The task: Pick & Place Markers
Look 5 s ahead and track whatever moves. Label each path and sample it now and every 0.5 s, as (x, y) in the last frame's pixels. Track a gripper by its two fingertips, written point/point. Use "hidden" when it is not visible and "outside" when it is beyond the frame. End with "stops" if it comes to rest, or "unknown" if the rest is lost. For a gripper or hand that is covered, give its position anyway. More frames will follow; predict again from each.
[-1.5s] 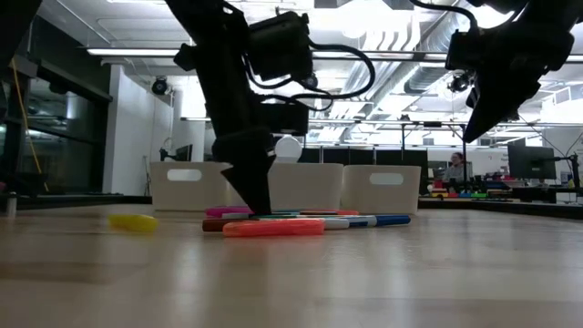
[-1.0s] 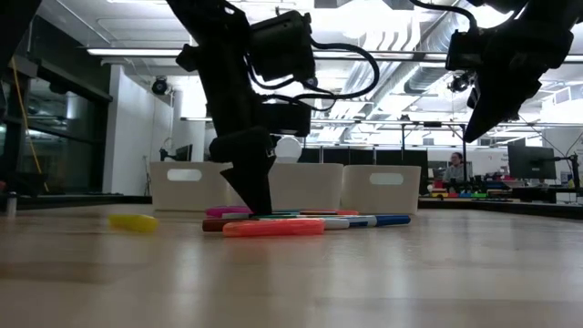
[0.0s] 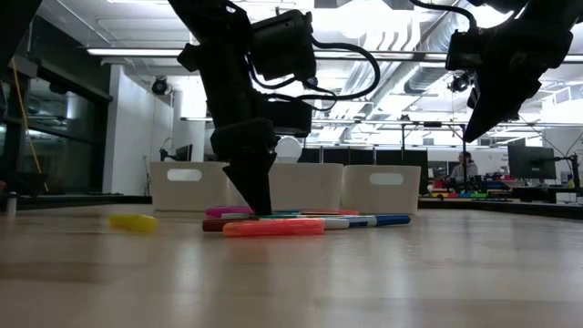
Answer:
black-capped grey marker: (267, 216) (271, 207) (276, 198) (263, 170) (246, 127) (215, 131) hidden hidden hidden hidden hidden
robot's left gripper: (251, 250)/(251, 251) (251, 241)/(251, 242) (254, 206)/(254, 207) (249, 165)/(250, 165) (233, 124)/(233, 124) (204, 139)/(206, 139) (201, 164)/(202, 164) (196, 167)/(201, 168) (197, 168)/(205, 168) (201, 165)/(208, 165) (195, 133)/(199, 132)

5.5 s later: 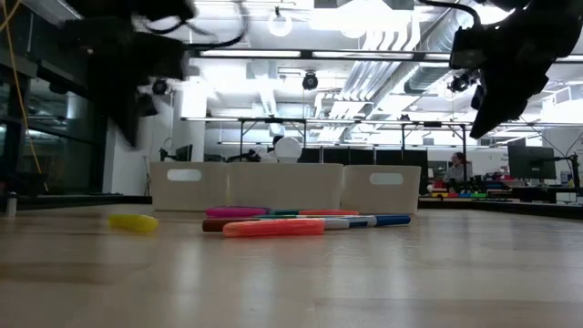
yellow highlighter: (133, 222) (133, 222) (133, 222) (132, 222) (132, 222) (132, 222) (131, 222) (127, 223) (189, 186) (251, 149) (275, 135)
robot's left gripper: (134, 150)/(128, 144) (96, 165)/(73, 164) (102, 220)/(76, 223) (123, 210)/(101, 214) (146, 197)/(123, 202) (143, 199)/(119, 203) (136, 213)/(111, 217) (110, 252)/(84, 254) (104, 252)/(97, 253) (227, 179)/(224, 178) (305, 109)/(305, 108)
robot's right gripper: (474, 137)/(474, 137) (477, 124)/(477, 124) stops

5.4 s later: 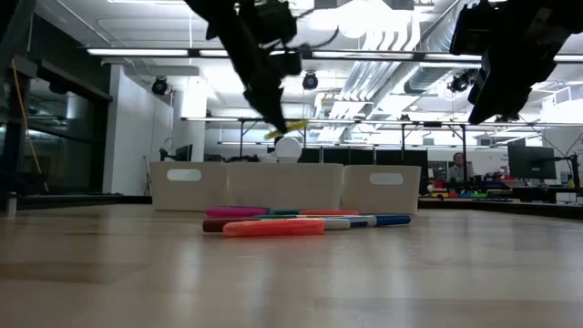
yellow highlighter: (286, 129) (283, 158) hidden hidden hidden hidden hidden hidden hidden hidden hidden
robot's left gripper: (287, 132)/(288, 132) (281, 164)/(281, 164) (275, 168)/(275, 167) (268, 157)/(269, 156) (242, 147)/(244, 145) (249, 146)/(255, 145) (223, 186)/(233, 188) (225, 204)/(233, 209) (223, 221)/(232, 226) (226, 223)/(229, 225) (231, 203)/(232, 205)

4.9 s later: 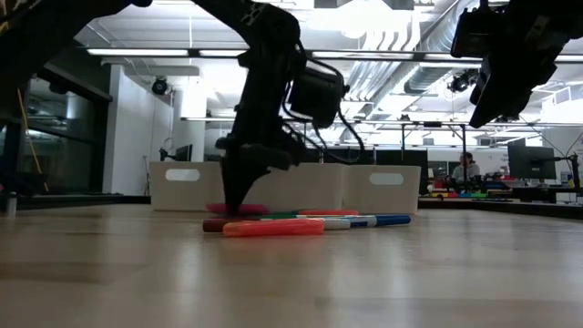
pink highlighter: (237, 210) (247, 181) (269, 149) (276, 143) (272, 151) (275, 152) hidden hidden hidden hidden hidden
robot's left gripper: (230, 210)/(231, 211) (240, 185)/(241, 186) (263, 153)/(264, 154) (271, 147)/(272, 148) (269, 154)/(270, 155) (273, 156)/(275, 156) (273, 156)/(276, 156) (267, 152)/(269, 152) (264, 166)/(264, 166) (229, 205)/(228, 205) (230, 203)/(227, 208)

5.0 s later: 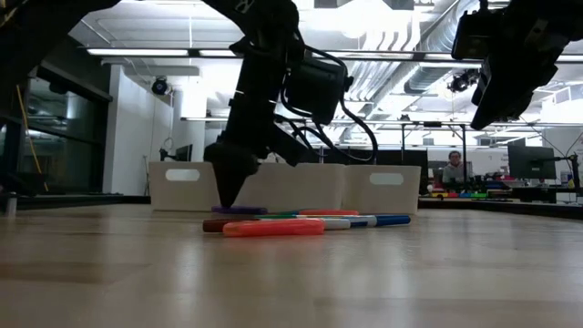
robot's left gripper: (230, 203)/(227, 208) (242, 200)/(238, 209) (245, 201)/(240, 210) (249, 206)/(244, 213) (247, 199)/(243, 208) (241, 198)/(240, 208) (241, 203)/(240, 212) (237, 212)/(236, 220) (236, 201)/(235, 210) (232, 207)/(234, 214) (234, 208)/(235, 215)
robot's right gripper: (475, 127)/(475, 127) (471, 123)/(471, 123) (455, 108)/(455, 108) (451, 105)/(451, 105) (451, 105)/(451, 105) (451, 105)/(451, 105) (452, 104)/(452, 104) (453, 99)/(453, 99) (451, 100)/(451, 100) stops

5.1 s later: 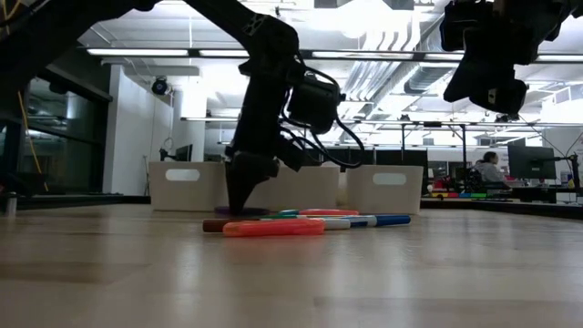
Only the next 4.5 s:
purple highlighter: (242, 211) (243, 213) (248, 214) (253, 214) (258, 213) (263, 213) (267, 210) (290, 150) (292, 140) (284, 157)
teal highlighter: (293, 213) (293, 213) (293, 213) (293, 213) (294, 213) (296, 213) (303, 213) stops
robot's left gripper: (233, 210)/(234, 216) (234, 214)/(232, 220) (238, 217)/(241, 224) (244, 221)/(253, 227) (235, 221)/(250, 227) (241, 224)/(245, 225) (234, 217)/(237, 217) (271, 154)/(273, 154) (277, 144)/(278, 144) (268, 159)/(269, 159)
robot's right gripper: (447, 98)/(447, 98) (447, 98)/(447, 98) (446, 97)/(446, 97) (462, 91)/(462, 91) (501, 80)/(500, 80) (502, 82)/(501, 82) (476, 93)/(476, 93) (465, 97)/(465, 97) (461, 98)/(461, 98) (456, 100)/(456, 100)

